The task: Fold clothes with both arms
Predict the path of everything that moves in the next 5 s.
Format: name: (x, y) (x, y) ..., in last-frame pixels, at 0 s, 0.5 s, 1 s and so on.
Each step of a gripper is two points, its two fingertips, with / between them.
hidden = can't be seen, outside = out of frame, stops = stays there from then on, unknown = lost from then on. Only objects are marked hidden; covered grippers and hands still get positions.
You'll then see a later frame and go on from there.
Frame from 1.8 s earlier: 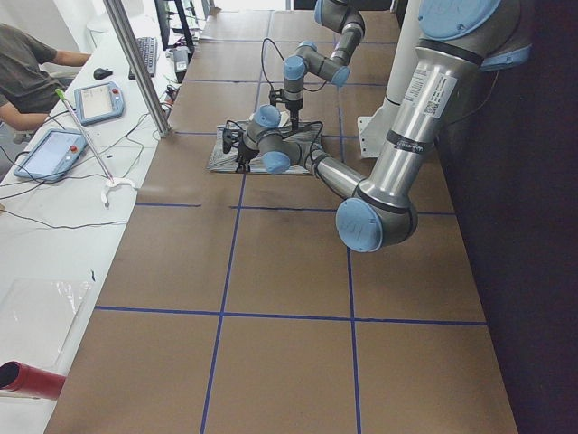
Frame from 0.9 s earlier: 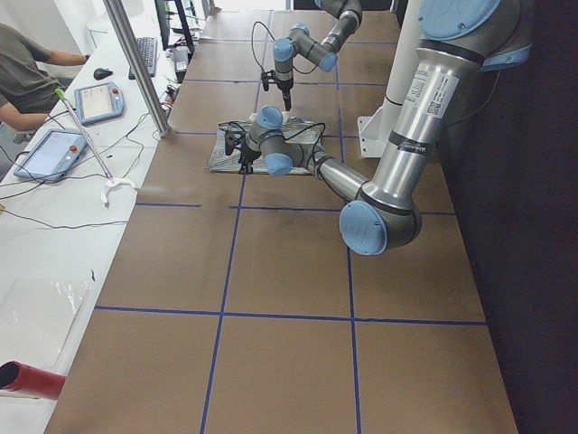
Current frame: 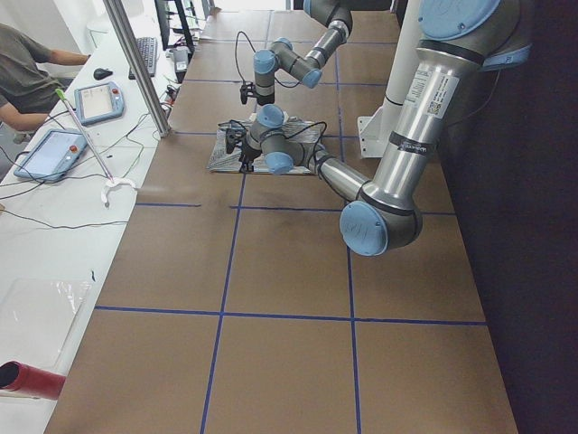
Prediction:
robot's right gripper: (269, 130)/(269, 115) (269, 134)/(269, 120) (267, 120)/(266, 106) (266, 109)/(264, 95) (251, 120)/(252, 105) (241, 129)/(243, 115) (240, 130)/(242, 115) (236, 121)/(237, 106) (254, 114)/(258, 100) (289, 121)/(298, 112) (303, 126)/(312, 119)

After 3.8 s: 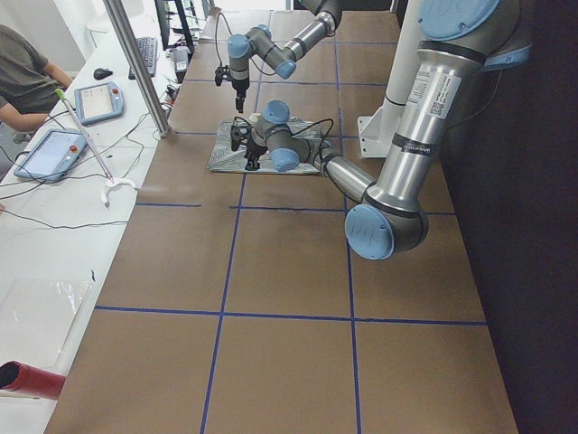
robot's right gripper: (244, 114)/(246, 100) (278, 118)/(286, 108) (301, 125)/(310, 118) (305, 127)/(314, 121) (309, 129)/(318, 123) (313, 128)/(318, 125) (320, 128)/(320, 128) (315, 126)/(315, 126) (309, 122)/(309, 122) (309, 124)/(312, 122) (311, 126)/(318, 122)

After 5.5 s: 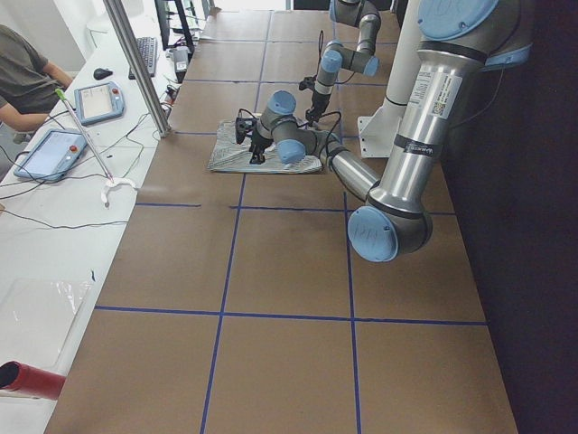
striped polo shirt: (267, 145) (267, 145) (268, 144) (268, 144) (268, 144) (268, 144) (269, 143) (270, 142) (277, 139) (289, 133) (285, 134)
robot's left gripper: (252, 163)/(252, 153) (252, 163)/(252, 152) (254, 162)/(253, 151) (281, 157)/(277, 146) (315, 164)/(310, 152) (325, 168)/(320, 159) (327, 168)/(324, 162) (325, 161)/(325, 161) (336, 127)/(336, 126) (328, 109)/(327, 109) (308, 122)/(308, 122)
robot's right gripper: (311, 127)/(317, 123) (312, 127)/(314, 126) (312, 124)/(313, 124) (314, 118)/(315, 118) (315, 117)/(316, 117) (316, 117)/(316, 117) (316, 117)/(316, 117) (316, 117)/(317, 116) (332, 99)/(333, 99) (313, 85)/(313, 85) (284, 95)/(285, 95)

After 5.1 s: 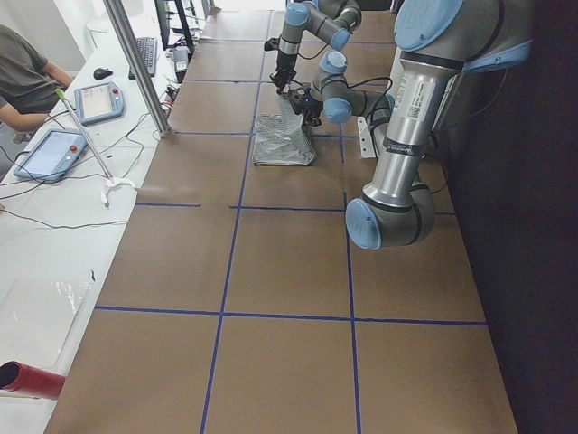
striped polo shirt: (284, 134) (279, 135) (276, 136) stops
robot's left gripper: (305, 125)/(305, 124) (280, 131)/(280, 131) (242, 150)/(241, 148) (230, 152)/(228, 136) (234, 162)/(235, 151) (212, 208)/(221, 192) (210, 270)/(222, 249) (233, 286)/(242, 255) (243, 297)/(251, 265) (262, 311)/(268, 278) (266, 313)/(272, 280)
robot's right gripper: (281, 96)/(281, 96) (269, 102)/(269, 101) (245, 109)/(248, 108) (230, 101)/(244, 96) (242, 77)/(252, 71) (251, 38)/(255, 31) (270, 12)/(270, 5) (276, 7)/outside (279, 17)/(278, 10) (281, 21)/(279, 14) (283, 23)/(282, 16)

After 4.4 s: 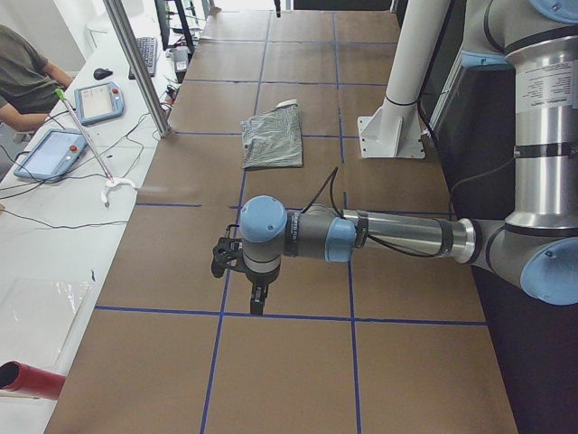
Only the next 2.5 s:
robot's left gripper: (258, 308)/(265, 276) (265, 312)/(271, 279) (274, 315)/(278, 282) (280, 323)/(282, 289) (279, 322)/(281, 288) (275, 319)/(278, 285)

